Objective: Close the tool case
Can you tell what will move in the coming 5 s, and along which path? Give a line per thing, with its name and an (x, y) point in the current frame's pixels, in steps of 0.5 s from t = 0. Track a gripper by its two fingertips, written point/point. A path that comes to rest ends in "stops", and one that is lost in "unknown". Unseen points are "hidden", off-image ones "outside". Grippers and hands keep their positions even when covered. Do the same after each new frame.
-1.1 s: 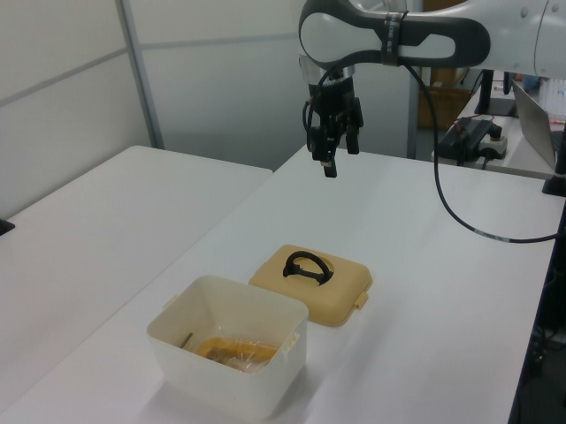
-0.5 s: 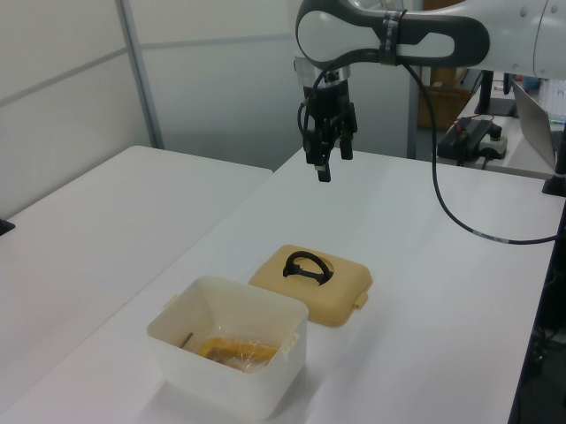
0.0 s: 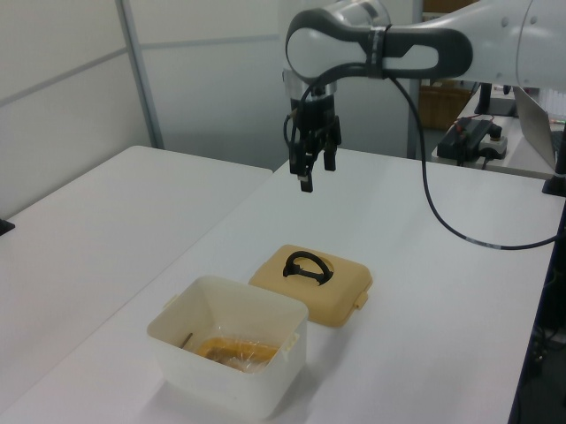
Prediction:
tan lid with black handle: (310, 284) (310, 284) (310, 284) (310, 284) (310, 284) (310, 285) (312, 278) (315, 250) (301, 239) (278, 254) (255, 287)
gripper: (330, 172)/(308, 191) (318, 208)/(296, 229) (313, 230)/(292, 252) (311, 244)/(290, 266) (312, 255)/(295, 275) (309, 263)/(303, 270) (310, 258)/(308, 260) (314, 230)/(312, 232) (305, 211)/(303, 214) (275, 226)/(272, 229) (254, 258)/(250, 261)

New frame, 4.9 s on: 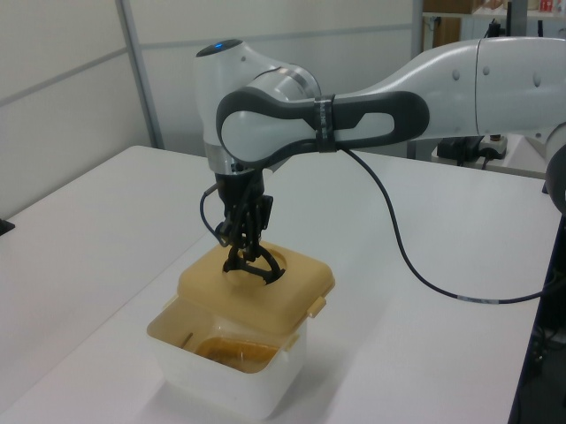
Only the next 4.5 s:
tan lid with black handle: (256, 284) (248, 301) (243, 317) (239, 317) (238, 315) (234, 317) stops
gripper: (255, 254)/(252, 257) (245, 271)/(242, 275) (240, 287)/(237, 291) (235, 287)/(231, 291) (234, 286)/(230, 289) (231, 288)/(227, 291) (233, 282)/(214, 300) (239, 268)/(206, 298) (260, 239)/(231, 269) (292, 202)/(266, 226)

